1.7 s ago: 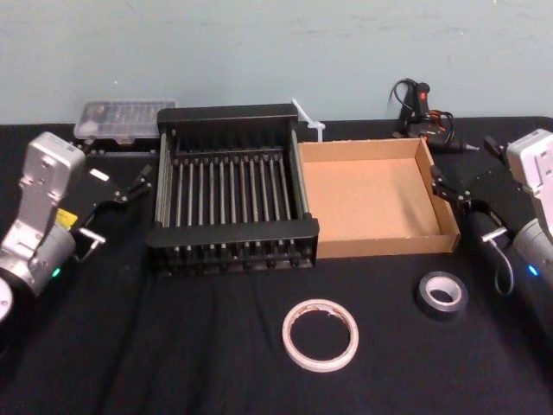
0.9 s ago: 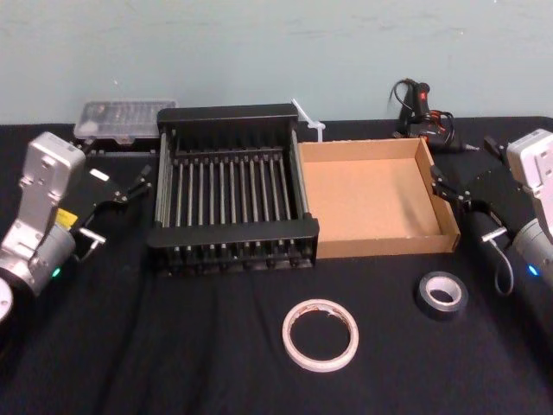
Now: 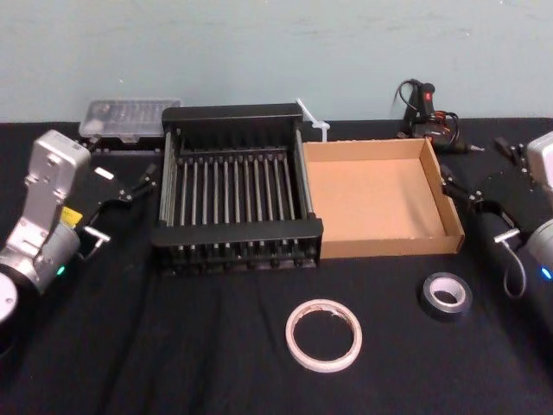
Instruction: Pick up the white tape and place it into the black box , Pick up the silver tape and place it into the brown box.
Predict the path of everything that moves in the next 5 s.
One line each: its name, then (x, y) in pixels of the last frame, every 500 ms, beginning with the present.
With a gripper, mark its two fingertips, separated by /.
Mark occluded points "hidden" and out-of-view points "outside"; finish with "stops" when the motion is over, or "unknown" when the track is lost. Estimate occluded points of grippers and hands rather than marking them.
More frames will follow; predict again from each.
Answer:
robot's right gripper: (447, 167)/(498, 144) (475, 179)/(527, 157) (474, 229)/(523, 204) (459, 263)/(503, 239) (447, 276)/(489, 253) (445, 284)/(487, 261) (444, 290)/(485, 267) (443, 291)/(484, 269) (443, 291)/(484, 269) (447, 288)/(479, 271) (457, 283)/(471, 276)

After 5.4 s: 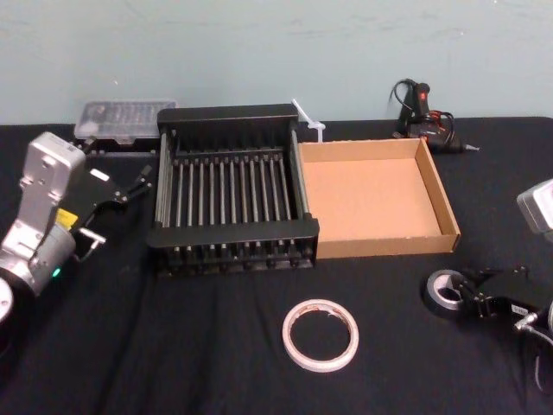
silver tape roll: (449, 294) (442, 284) (442, 224) (433, 200) (416, 191) (412, 202) (410, 214) stops
robot's right gripper: (462, 282)/(469, 278) (454, 271)/(461, 267) (456, 209)/(463, 205) (447, 188)/(454, 184) (425, 178)/(432, 174) (425, 178)/(432, 174) (414, 182)/(440, 168) (407, 186)/(448, 165) (413, 193)/(454, 171) (394, 240)/(430, 211) (359, 281)/(389, 246)

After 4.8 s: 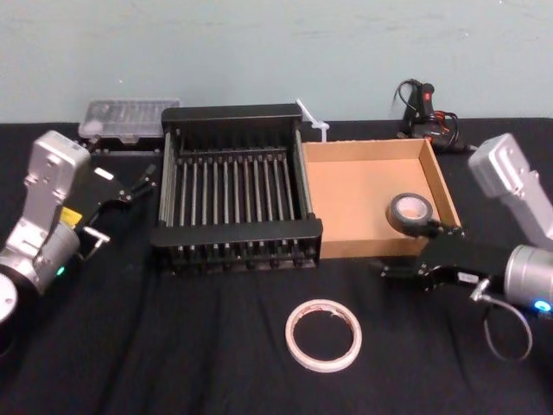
white tape roll: (324, 335) (324, 335) (321, 335) (321, 335) (321, 335) (321, 335) (321, 335) (321, 336) (321, 336) (333, 345) (338, 345)
robot's right gripper: (373, 264)/(406, 231) (346, 301)/(373, 262) (341, 319)/(365, 278) (335, 329)/(359, 287) (333, 332)/(357, 291) (333, 335)/(356, 294) (333, 335)/(356, 294) (334, 331)/(353, 297) (341, 321)/(349, 306) (345, 316)/(348, 310) (346, 315)/(348, 310)

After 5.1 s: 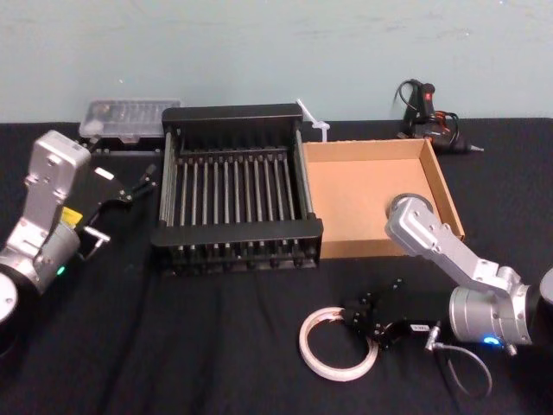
white tape roll: (339, 344) (357, 301) (376, 258) (366, 225) (350, 196) (329, 176) (303, 171) (277, 165) (276, 164) (273, 200) (273, 207)
robot's right gripper: (346, 312)/(349, 308) (357, 281)/(360, 277) (387, 231)/(390, 227) (401, 190)/(405, 186) (376, 166)/(380, 163) (341, 149)/(345, 145) (315, 141)/(319, 138) (297, 141)/(301, 137) (296, 140)/(300, 136) (288, 145)/(303, 131) (281, 153)/(310, 124)

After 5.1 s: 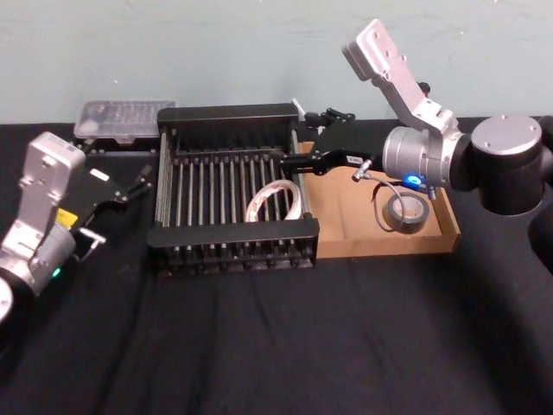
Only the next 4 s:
robot's right gripper: (280, 154)/(313, 122) (313, 124)/(353, 92) (380, 134)/(428, 106) (406, 166)/(455, 142) stops

